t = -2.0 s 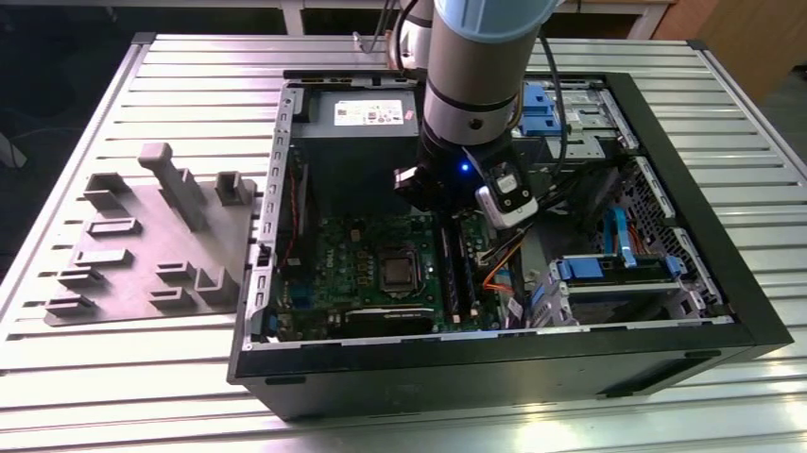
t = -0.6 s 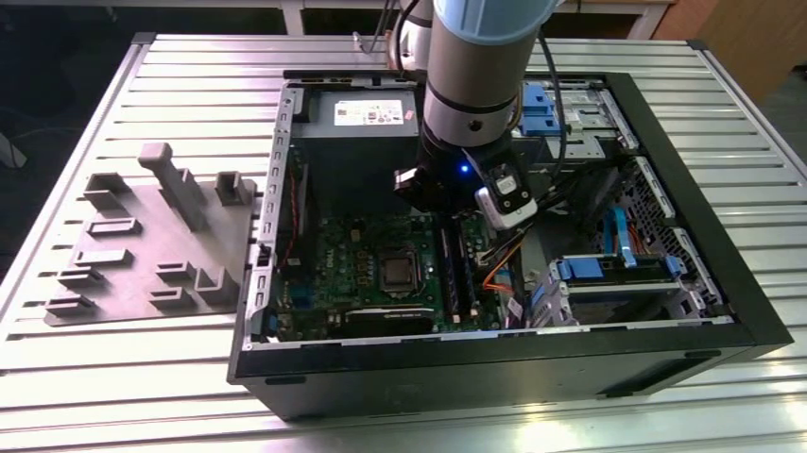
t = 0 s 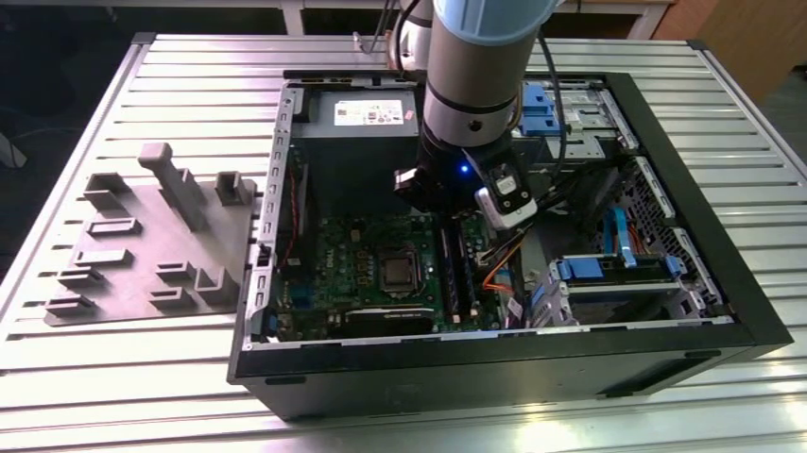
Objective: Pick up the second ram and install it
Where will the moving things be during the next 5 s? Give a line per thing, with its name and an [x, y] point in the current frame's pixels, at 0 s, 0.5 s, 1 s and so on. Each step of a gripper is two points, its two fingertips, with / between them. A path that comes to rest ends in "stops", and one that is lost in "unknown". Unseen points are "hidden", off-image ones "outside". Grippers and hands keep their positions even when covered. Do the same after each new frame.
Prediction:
gripper: [458, 249]/[458, 249] [459, 244]/[459, 244] [460, 240]/[460, 240] [460, 240]/[460, 240] [460, 246]/[460, 246] [462, 258]/[462, 258] [463, 269]/[463, 269] [464, 281]/[464, 281] [466, 290]/[465, 290] [468, 296]/[468, 296] [469, 299]/[468, 299]

